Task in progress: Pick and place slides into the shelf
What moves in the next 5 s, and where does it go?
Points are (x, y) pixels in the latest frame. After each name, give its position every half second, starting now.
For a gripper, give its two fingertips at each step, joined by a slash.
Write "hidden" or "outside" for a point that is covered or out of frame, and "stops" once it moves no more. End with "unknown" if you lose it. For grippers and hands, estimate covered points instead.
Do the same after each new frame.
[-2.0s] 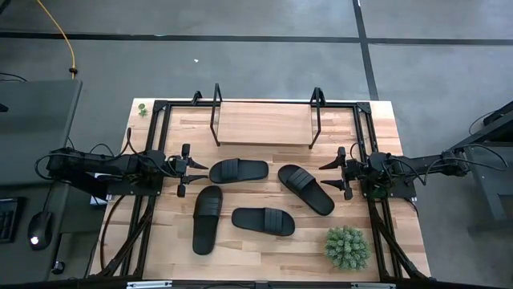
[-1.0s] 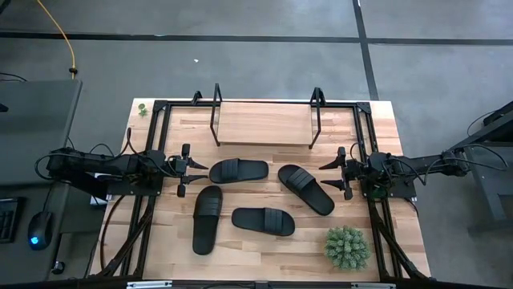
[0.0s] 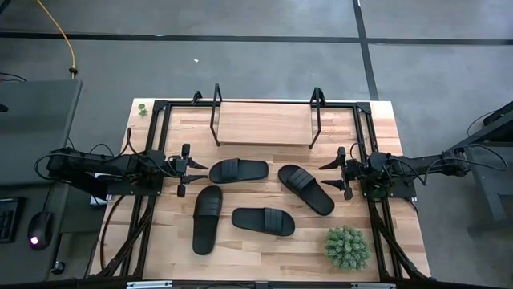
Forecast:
robot's left gripper: (208, 170)/(208, 176) (208, 170)/(208, 176) (208, 165)/(208, 171) (208, 165)/(208, 170) (208, 160)/(208, 165) (204, 155)/(203, 160) (194, 143)/(193, 149) (200, 140)/(199, 146) (208, 141)/(207, 148) (208, 143)/(207, 150) (216, 152)/(215, 158)
robot's right gripper: (320, 181)/(318, 170) (320, 181)/(318, 170) (320, 181)/(318, 169) (319, 172)/(319, 162) (319, 159)/(322, 152) (326, 154)/(326, 145) (337, 147)/(336, 136) (316, 154)/(316, 141) (300, 161)/(300, 147) (290, 182)/(289, 167) (288, 191)/(288, 177)

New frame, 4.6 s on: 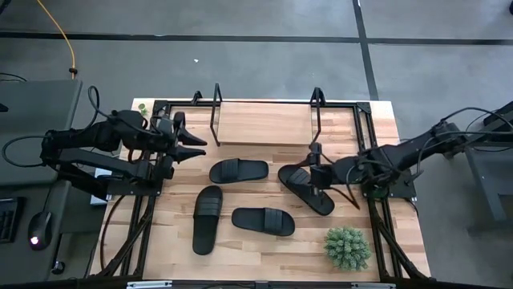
robot's left gripper: (208, 144)/(207, 151) (218, 154)/(217, 160) (226, 165)/(225, 171) (226, 168)/(225, 174) (226, 168)/(225, 173) (226, 168)/(225, 173) (226, 167)/(225, 173) (226, 167)/(225, 173) (226, 167)/(225, 173) (225, 157)/(225, 163) (225, 156)/(224, 162)
robot's right gripper: (289, 184)/(288, 170) (288, 190)/(288, 177) (292, 197)/(291, 185) (292, 209)/(290, 197) (287, 216)/(285, 206) (282, 221)/(280, 210) (277, 220)/(276, 210) (274, 219)/(273, 212) (273, 216)/(273, 214) (272, 211)/(272, 211) (273, 203)/(273, 203)

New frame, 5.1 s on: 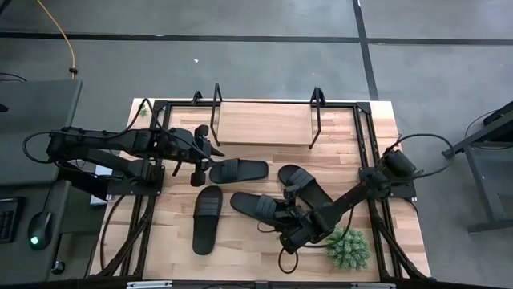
black slide sandal: (263, 209) (265, 197) (273, 180) (273, 192) (271, 187) (266, 191) (261, 196) (258, 199) (256, 200) (252, 200) (250, 200)
robot's left gripper: (225, 156)/(224, 162) (226, 153)/(226, 160) (226, 144)/(226, 152) (225, 146)/(223, 153) (226, 156)/(225, 164) (240, 162)/(239, 169) (250, 172)/(248, 179) (254, 175)/(250, 188) (257, 178)/(252, 192) (261, 180)/(257, 193) (260, 184)/(258, 188)
robot's right gripper: (275, 200)/(275, 200) (283, 187)/(283, 187) (291, 169)/(291, 169) (288, 175)/(288, 175) (285, 169)/(285, 169) (278, 172)/(278, 172) (270, 176)/(270, 176) (269, 178)/(269, 178) (261, 180)/(261, 180) (257, 178)/(257, 178) (257, 178)/(257, 178)

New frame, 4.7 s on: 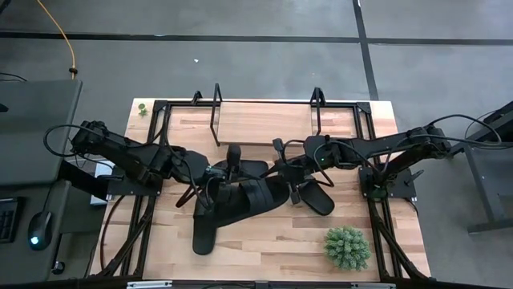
black slide sandal: (251, 200) (250, 200) (250, 201) (247, 190) (244, 174) (240, 157) (236, 141) (236, 129) (236, 121) (234, 116) (233, 113)
robot's left gripper: (261, 181)/(257, 192) (259, 186)/(259, 186) (259, 186)/(259, 186) (257, 176)/(257, 177) (250, 157)/(250, 157) (242, 141)/(243, 142) (236, 124)/(236, 124) (236, 110)/(236, 110) (234, 103)/(235, 103) (231, 100)/(232, 101) (231, 98)/(231, 99)
robot's right gripper: (257, 178)/(257, 178) (257, 178)/(257, 178) (258, 179)/(256, 175) (259, 168)/(257, 157) (275, 142)/(278, 131) (284, 150)/(287, 140) (285, 158)/(288, 149) (281, 170)/(282, 160) stops

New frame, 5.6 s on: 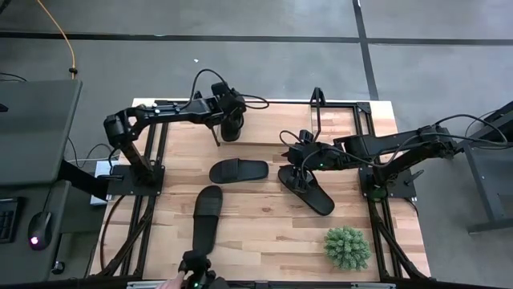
black slide sandal: (232, 115) (231, 117) (229, 117) (227, 118) (227, 119) (226, 121) stops
robot's left gripper: (230, 101)/(230, 102) (230, 105)/(230, 105) (227, 104)/(227, 105) (226, 106)/(226, 107) (224, 108)/(224, 110) (223, 106)/(224, 114) (225, 109)/(226, 118) (222, 110)/(223, 118) (221, 110)/(222, 118) (222, 109)/(223, 117) (228, 115)/(228, 124)

